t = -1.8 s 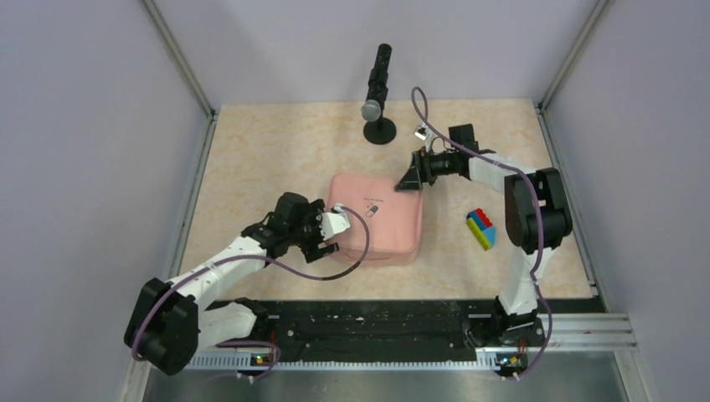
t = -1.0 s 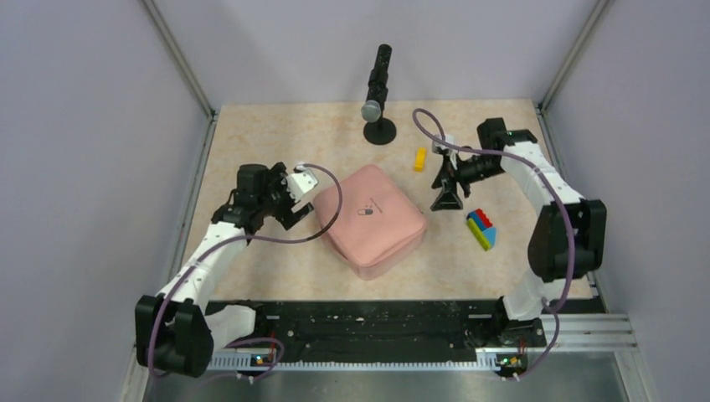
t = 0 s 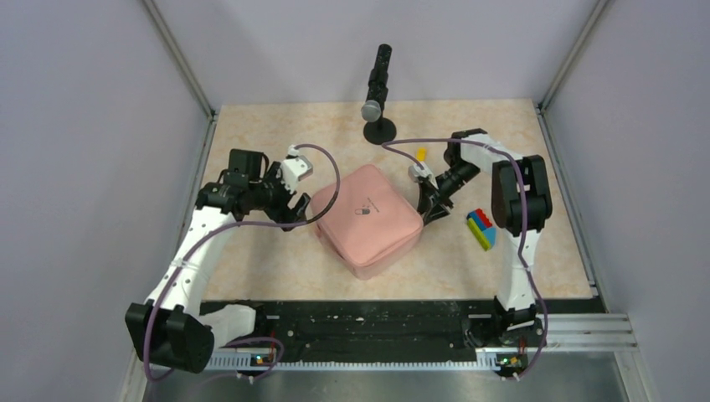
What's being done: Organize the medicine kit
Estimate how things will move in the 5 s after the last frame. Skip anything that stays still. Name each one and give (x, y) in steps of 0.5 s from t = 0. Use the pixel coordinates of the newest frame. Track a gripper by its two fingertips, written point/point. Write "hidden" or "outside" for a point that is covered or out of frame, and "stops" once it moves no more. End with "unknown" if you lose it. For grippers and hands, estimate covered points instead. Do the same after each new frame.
pink zippered medicine case: (368, 220) (367, 220) (366, 220) (363, 221) (360, 221) (360, 220) (363, 215) (364, 214) (365, 212) (347, 224) (341, 228)
robot's left gripper: (288, 199)/(305, 219) (289, 198)/(306, 216) (287, 198)/(305, 216) (287, 198)/(304, 216) (287, 198)/(304, 216) (287, 198)/(305, 215) (302, 176)/(322, 181) (324, 182)/(337, 176) (324, 191)/(325, 190) (275, 199)/(290, 193) (322, 175)/(332, 177)
robot's right gripper: (422, 225)/(417, 218) (418, 220)/(418, 219) (419, 220)/(416, 212) (416, 222)/(410, 215) (410, 227)/(410, 226) (409, 228)/(409, 228) (417, 207)/(417, 206) (423, 196)/(423, 196) (414, 182)/(414, 182) (382, 190)/(382, 189) (382, 189)/(382, 189)

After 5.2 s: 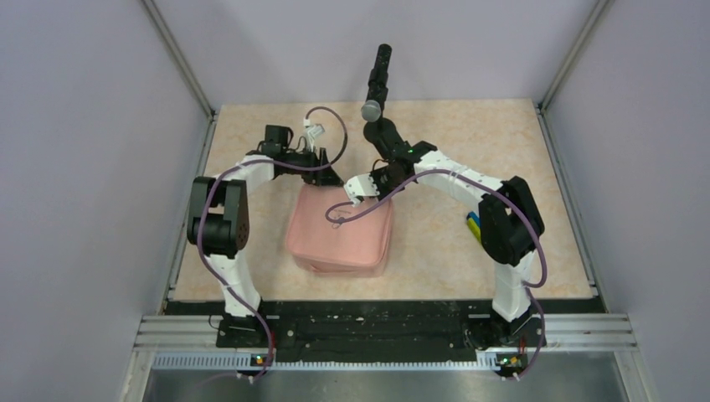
pink zippered medicine case: (341, 228) (341, 230) (343, 233) (347, 239) (352, 244) (353, 245) (356, 245) (358, 245) (359, 251) stops
robot's left gripper: (335, 180)/(343, 182) (342, 188)/(343, 189) (338, 188)/(338, 188) (323, 181)/(329, 180) (319, 183)/(324, 182) (341, 183)/(346, 185) (356, 197)/(361, 198) (360, 200)/(360, 200) (331, 199)/(331, 199) (332, 194)/(335, 193) (324, 197)/(327, 198)
robot's right gripper: (382, 189)/(382, 189) (383, 190)/(382, 189) (404, 211)/(404, 211) (412, 223)/(412, 223) (412, 229)/(412, 228) (411, 223)/(411, 223) (397, 198)/(397, 197) (396, 196)/(396, 196) (417, 222)/(417, 222) (417, 230)/(415, 221) (408, 229)/(407, 228)

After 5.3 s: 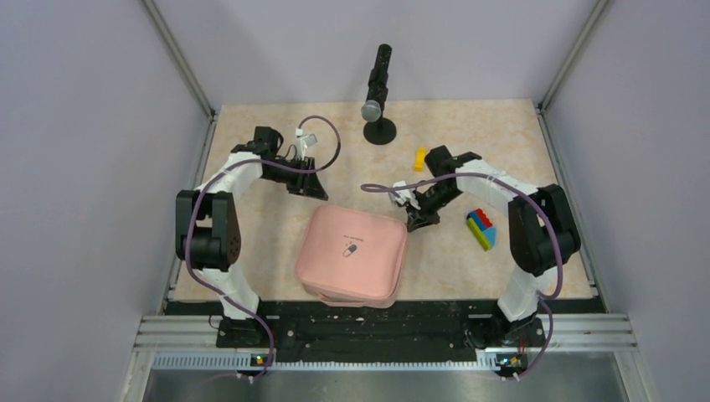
pink zippered medicine case: (352, 254) (359, 248) (362, 245) (351, 248) (342, 245) (334, 236) (329, 229) (328, 228) (331, 228) (346, 239) (347, 240)
robot's left gripper: (323, 197)/(328, 197) (335, 189)/(340, 189) (360, 195)/(365, 195) (360, 202)/(365, 202) (360, 199)/(360, 199) (333, 186)/(334, 185) (315, 180)/(316, 179) (302, 159)/(310, 157) (301, 197)/(305, 197) (298, 183)/(309, 185) (346, 183)/(352, 184)
robot's right gripper: (409, 230)/(408, 230) (413, 213)/(413, 213) (407, 203)/(406, 203) (378, 198)/(378, 197) (379, 197)/(379, 197) (384, 207)/(384, 207) (392, 211)/(392, 210) (395, 213)/(395, 212) (379, 195)/(379, 195) (366, 185)/(366, 185) (365, 184)/(365, 184)

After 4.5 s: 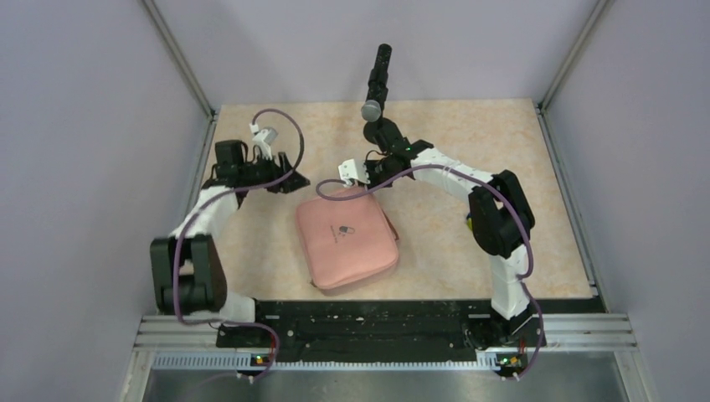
pink zippered medicine case: (347, 240) (347, 240) (347, 240) (347, 242) (346, 243) (345, 242) (345, 242) (355, 232) (347, 218) stops
robot's left gripper: (299, 180)/(310, 182) (347, 184)/(353, 185) (352, 187)/(352, 187) (353, 190)/(353, 190) (347, 188)/(347, 188) (322, 178)/(332, 176) (283, 229)/(296, 221) (319, 200)/(328, 195) (317, 171)/(325, 166) (299, 178)/(308, 175) (296, 179)/(304, 176)
robot's right gripper: (366, 185)/(366, 185) (365, 184)/(365, 184) (367, 183)/(367, 183) (377, 183)/(377, 183) (401, 197)/(401, 195) (396, 219)/(396, 207) (395, 218)/(394, 208) (396, 233)/(396, 229) (417, 213)/(418, 195) (412, 206)/(408, 189) (404, 208)/(401, 197)

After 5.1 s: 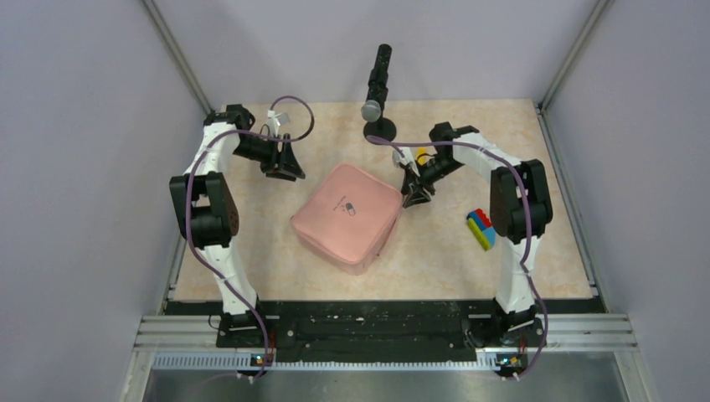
pink zippered medicine case: (347, 218) (346, 218) (346, 217) (346, 214) (351, 219) (361, 228) (361, 229) (360, 233) (357, 233) (354, 222) (345, 220)
robot's left gripper: (296, 179)/(304, 176) (296, 180)/(304, 177) (300, 175)/(308, 170) (333, 148)/(341, 144) (331, 178)/(339, 175) (349, 171)/(355, 168) (366, 181)/(369, 179) (369, 181)/(369, 181) (372, 185)/(372, 185) (354, 171)/(354, 171) (326, 166)/(326, 166)
robot's right gripper: (403, 207)/(400, 198) (401, 201)/(401, 201) (403, 197)/(403, 196) (400, 181)/(400, 181) (392, 177)/(391, 176) (389, 176)/(389, 176) (387, 176)/(387, 176) (392, 181)/(392, 181) (399, 194)/(399, 194) (408, 226)/(408, 226) (398, 223)/(398, 223)

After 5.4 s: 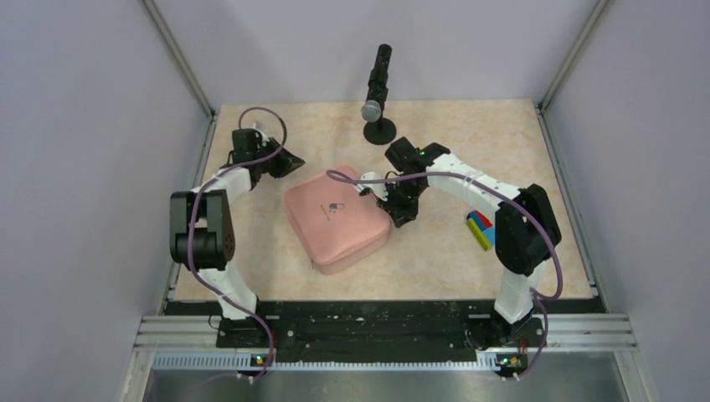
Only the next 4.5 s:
pink zippered medicine case: (337, 219) (336, 216) (337, 215) (345, 223) (348, 225) (348, 227) (348, 230) (346, 231) (338, 215) (335, 213)
robot's left gripper: (303, 163)/(304, 161) (306, 157)/(316, 151) (308, 178)/(318, 177) (291, 187)/(302, 189) (341, 168)/(349, 168) (352, 180)/(357, 181) (353, 185)/(354, 185) (350, 187)/(350, 187) (328, 173)/(328, 172) (321, 173)/(322, 173)
robot's right gripper: (397, 226)/(397, 226) (400, 214)/(400, 214) (393, 189)/(393, 188) (387, 181)/(387, 180) (386, 180)/(386, 180) (386, 180)/(386, 180) (387, 182)/(387, 182) (402, 204)/(402, 204) (402, 216)/(402, 216) (397, 220)/(397, 220)

